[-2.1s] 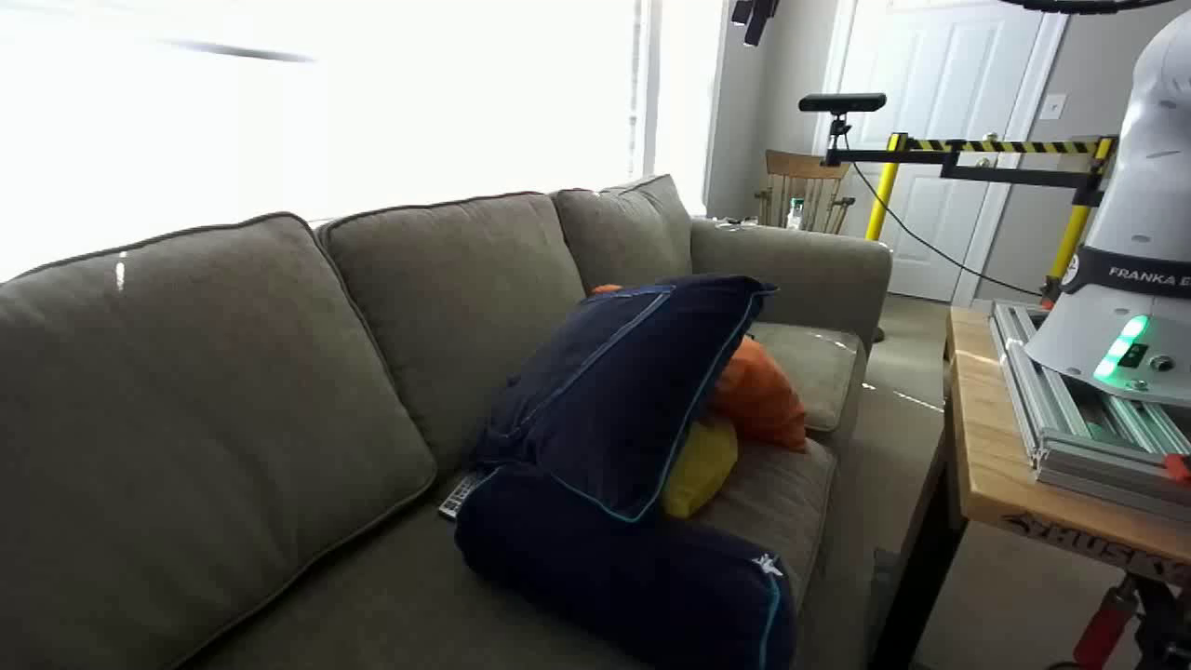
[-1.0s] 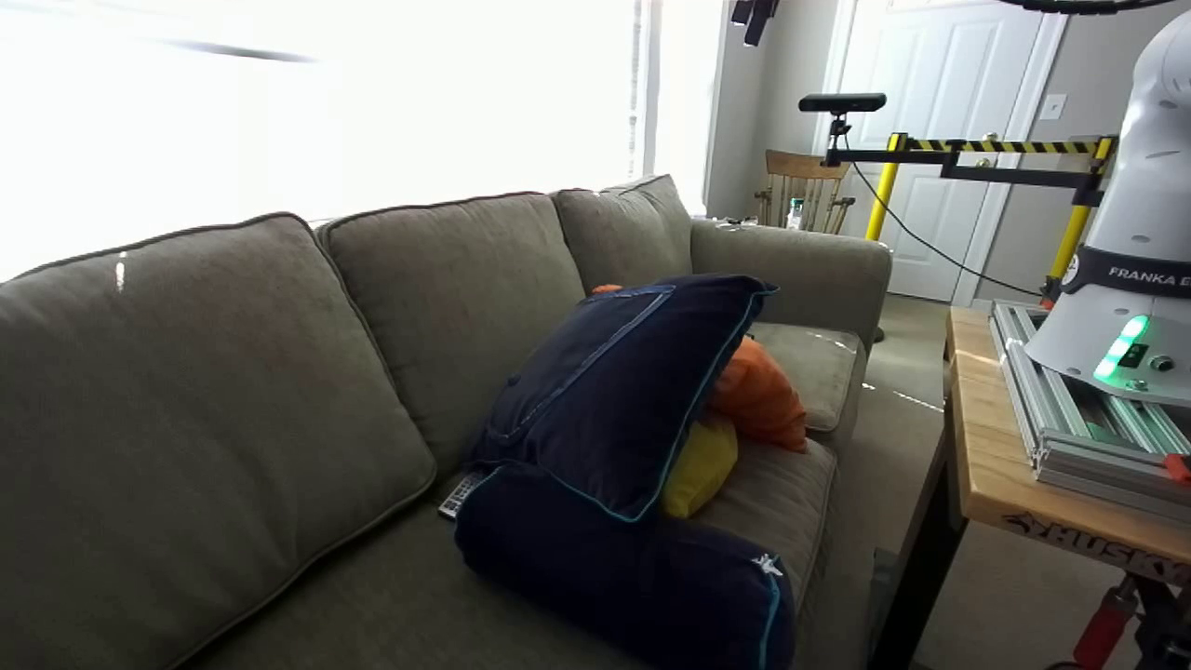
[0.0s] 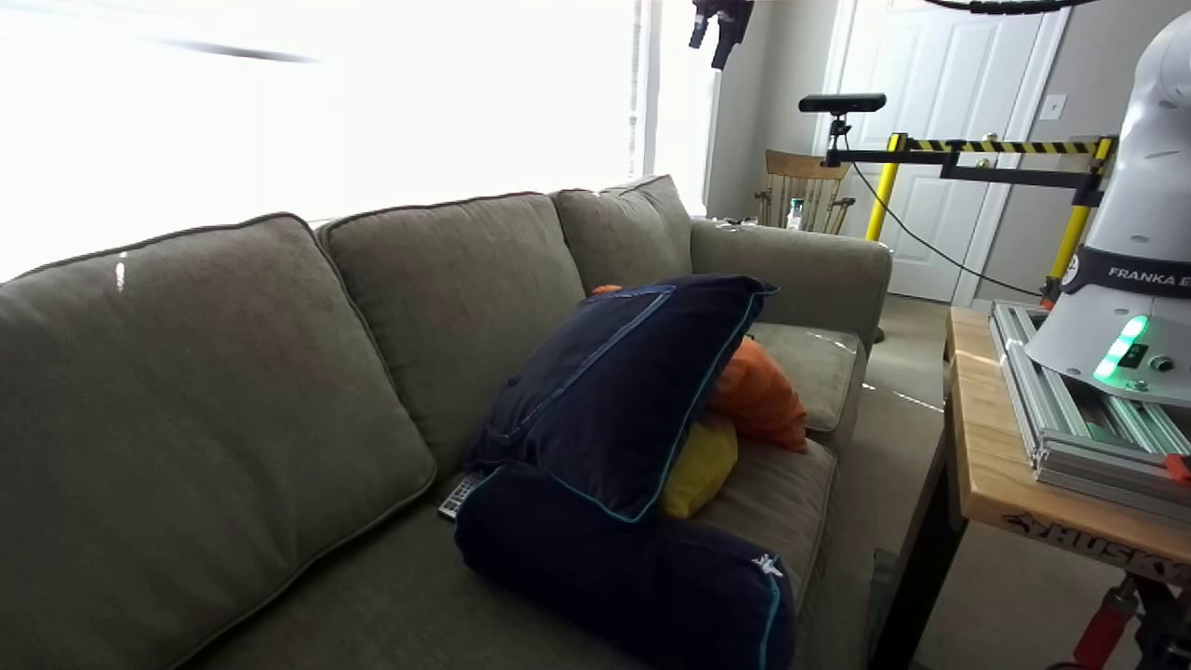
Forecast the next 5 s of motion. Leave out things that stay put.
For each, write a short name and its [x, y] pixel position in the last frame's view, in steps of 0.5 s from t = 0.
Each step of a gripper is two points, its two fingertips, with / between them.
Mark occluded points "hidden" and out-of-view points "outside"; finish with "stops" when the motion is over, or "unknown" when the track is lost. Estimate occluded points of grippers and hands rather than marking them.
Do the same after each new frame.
gripper: [717, 68]/[695, 51] [651, 129]/[628, 120] [648, 165]/[627, 161] [657, 190]/[636, 195] [653, 200]/[631, 206] [652, 199]/[630, 206] [641, 228]/[623, 237] [625, 257]/[606, 266] [615, 283]/[588, 281] [646, 299]/[616, 294] [676, 274]/[643, 271]

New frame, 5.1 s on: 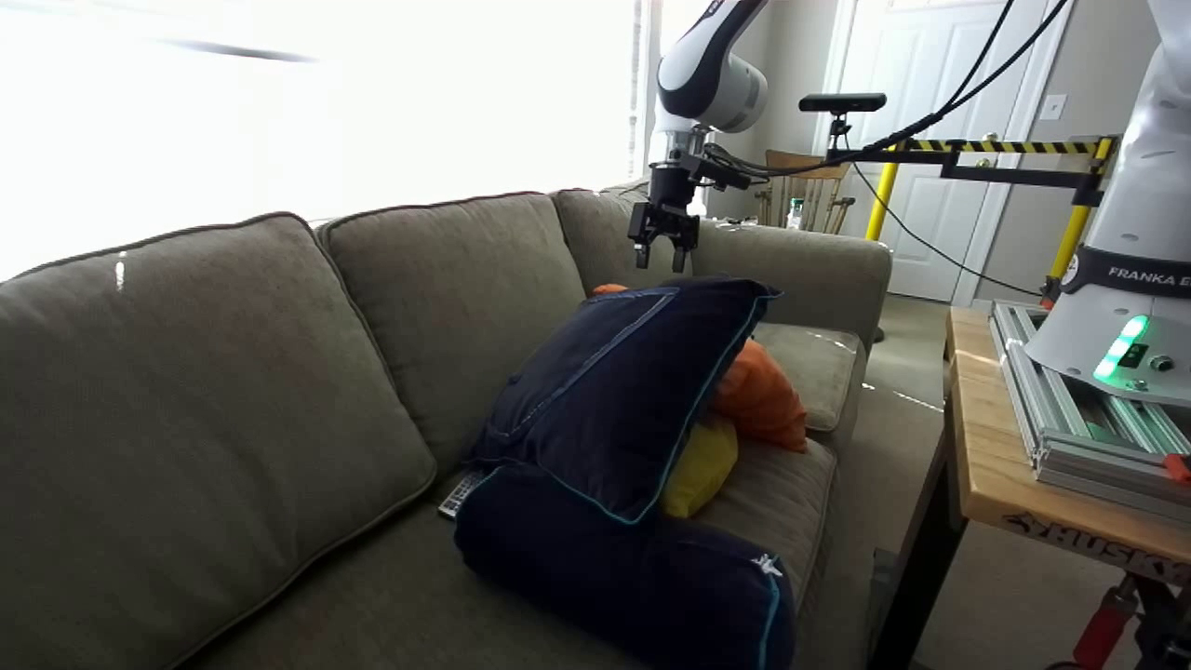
navy square pillow with blue piping: [622, 389] [623, 390] [621, 390] [617, 387] [615, 382] [615, 373] [627, 349] [644, 307] [664, 254] [687, 199] [724, 171]
gripper: [677, 272]/[645, 269] [691, 285]/[658, 283] [698, 304]/[665, 305] [681, 303]/[651, 306] [659, 302]/[646, 303] [647, 297]/[645, 297] [637, 244]/[634, 245] [645, 195]/[643, 196] [664, 140]/[662, 141] [691, 86]/[689, 87] [728, 59]/[724, 60]

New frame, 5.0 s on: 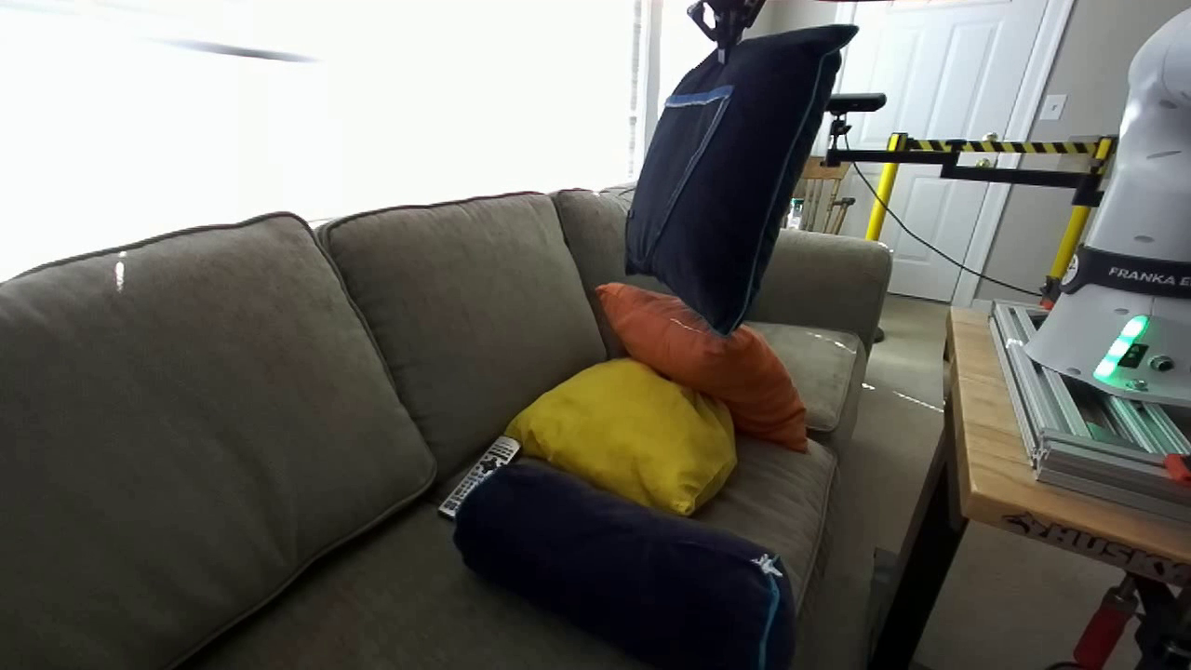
navy square pillow with blue piping: [724, 171] [698, 174] [672, 177] [642, 182] [597, 198] [563, 220] [537, 242] [517, 248] [503, 254] [490, 261] [487, 363]
gripper: [728, 59]/[724, 60] [765, 49]/[762, 51] [728, 48]/[725, 50] [636, 68]/[633, 68] [573, 93]/[571, 93] [529, 111]/[527, 111] [495, 137]/[494, 136] [461, 136]/[460, 136] [434, 152]/[433, 152] [425, 161]/[423, 161] [424, 163]/[418, 162]

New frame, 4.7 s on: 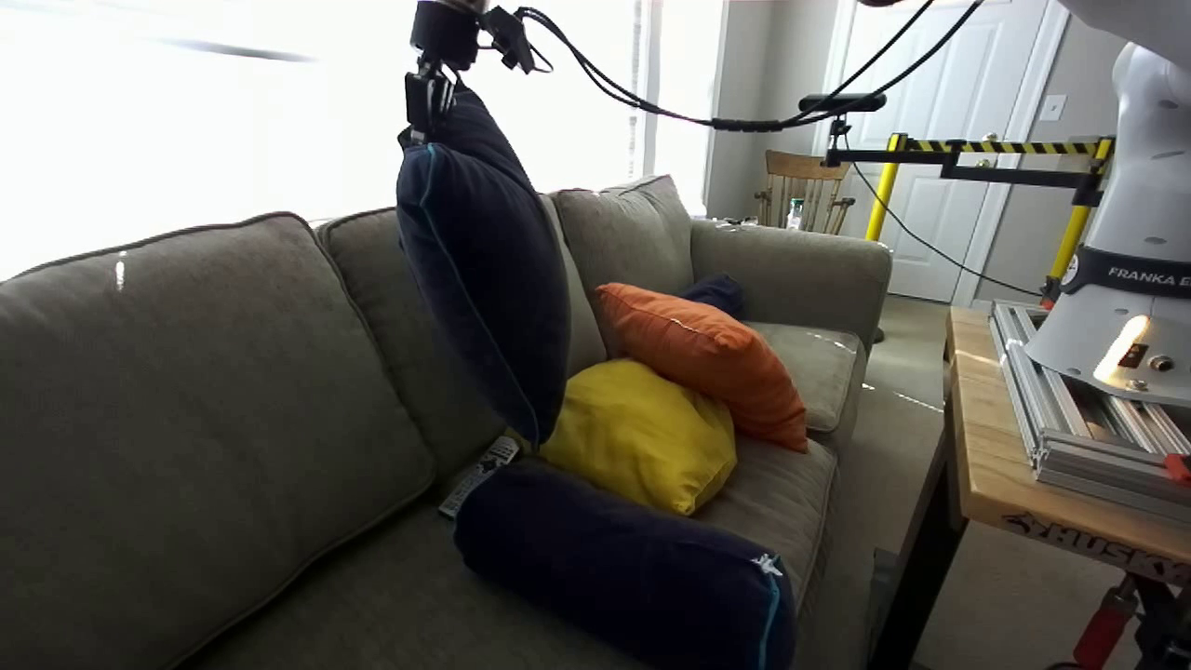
navy square pillow with blue piping: [486, 264] [487, 413] [595, 475] stops
gripper: [422, 165]/[421, 164] [428, 157]/[417, 153] [447, 144]/[423, 137] [447, 144]/[423, 137] [454, 149]/[427, 142] [481, 170]/[447, 166] [525, 195]/[484, 195] [578, 237]/[537, 244] [599, 248]/[558, 257] [635, 240]/[601, 261] [679, 239]/[656, 271]

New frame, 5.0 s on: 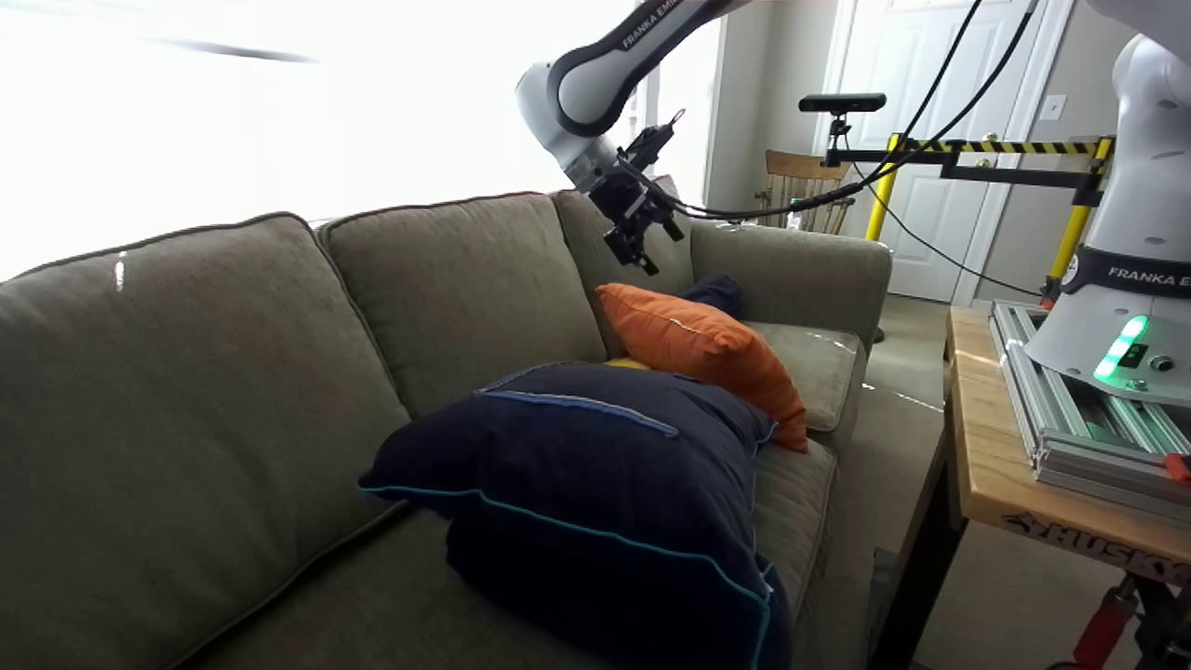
orange pillow: [709, 361] [709, 361] [709, 361] [709, 361] [708, 360] [700, 350] [693, 339] [678, 324] [636, 287] [593, 250] [555, 225]
gripper: [679, 239]/[656, 271] [654, 259]/[627, 290] [638, 275]/[611, 303] [676, 301]/[651, 332] [699, 316]/[676, 346] [695, 326]/[683, 340] [666, 304]/[664, 307] [648, 255]/[645, 257] [618, 184]/[615, 187] [573, 138]/[570, 141] [537, 112]/[534, 114]

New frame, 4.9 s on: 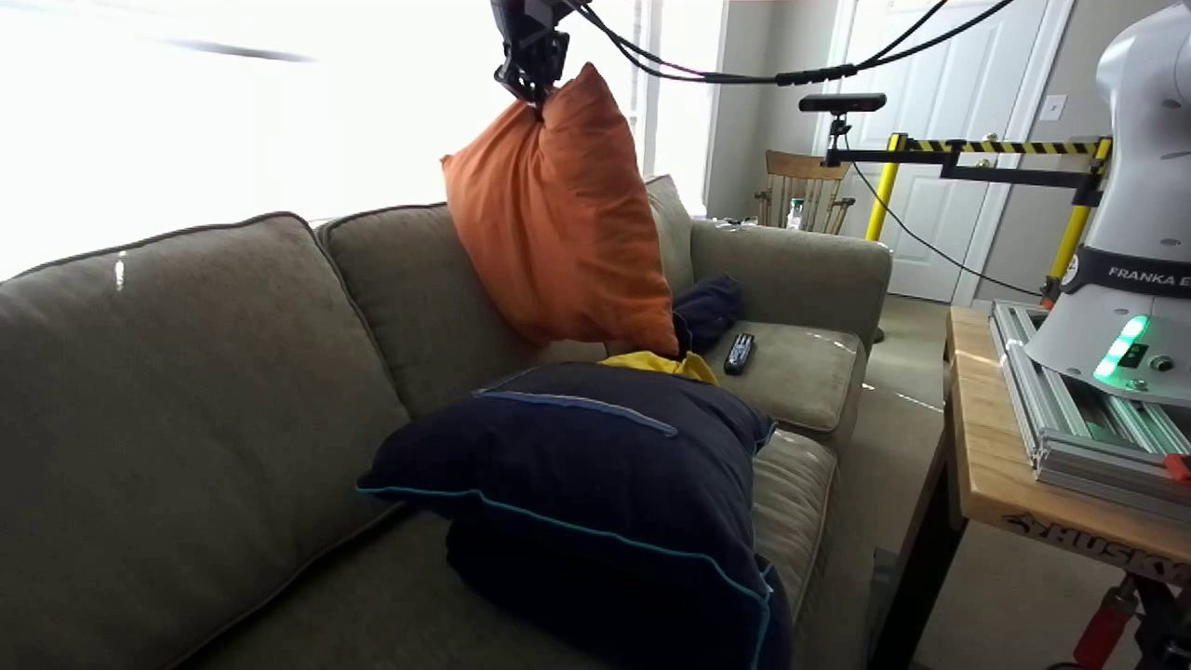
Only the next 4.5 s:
orange pillow: [562, 223] [537, 230] [511, 236] [488, 242] [489, 244] [484, 249] [478, 255] [474, 258] [473, 259] [466, 268]
gripper: [547, 115]/[544, 118] [507, 109]/[504, 111] [464, 98]/[462, 100] [457, 137]/[455, 140] [462, 143]/[457, 148] [462, 126]/[444, 150] [442, 66]/[411, 101] [473, 79]/[444, 114] [505, 138]/[480, 171] [536, 196]/[506, 225]

